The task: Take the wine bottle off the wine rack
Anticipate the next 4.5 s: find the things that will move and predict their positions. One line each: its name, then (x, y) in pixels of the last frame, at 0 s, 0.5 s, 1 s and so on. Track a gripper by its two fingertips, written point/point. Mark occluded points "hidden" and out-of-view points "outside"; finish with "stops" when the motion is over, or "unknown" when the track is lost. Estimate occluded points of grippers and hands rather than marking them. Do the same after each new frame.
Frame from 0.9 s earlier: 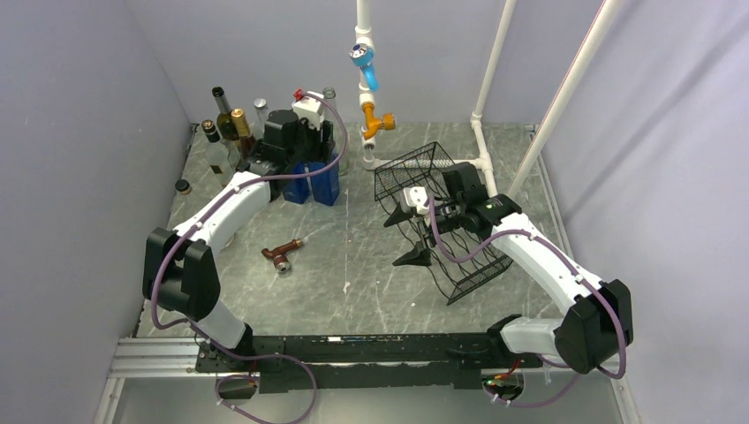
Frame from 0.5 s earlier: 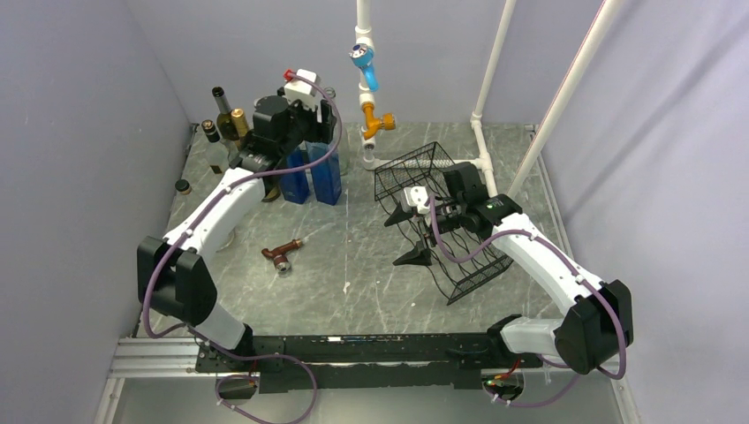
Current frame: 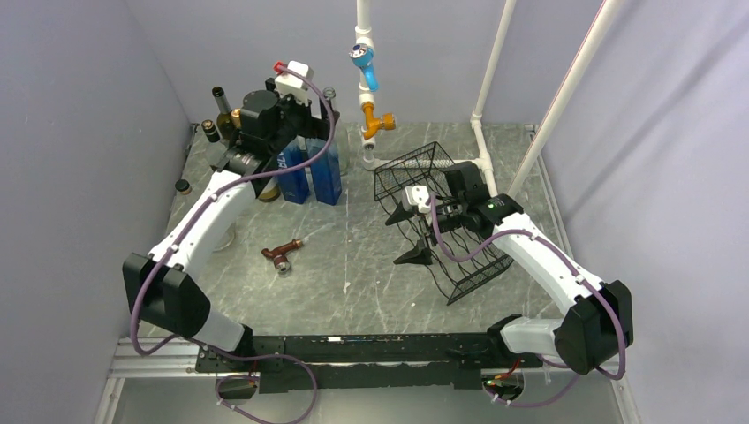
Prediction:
robot's left gripper: (304, 101)/(338, 113) (299, 113)/(332, 129) (286, 180)/(316, 197) (267, 200)/(299, 215) (256, 208)/(290, 218) (250, 213)/(285, 222) (250, 207)/(284, 213) (250, 203)/(285, 212) (254, 205)/(287, 217) (254, 205)/(287, 218)
robot's right gripper: (394, 261)/(386, 225) (399, 254)/(393, 218) (415, 233)/(419, 198) (430, 207)/(448, 179) (438, 199)/(462, 178) (443, 192)/(469, 177) (448, 192)/(475, 175) (449, 189)/(476, 172) (454, 187)/(482, 171) (454, 188)/(482, 173)

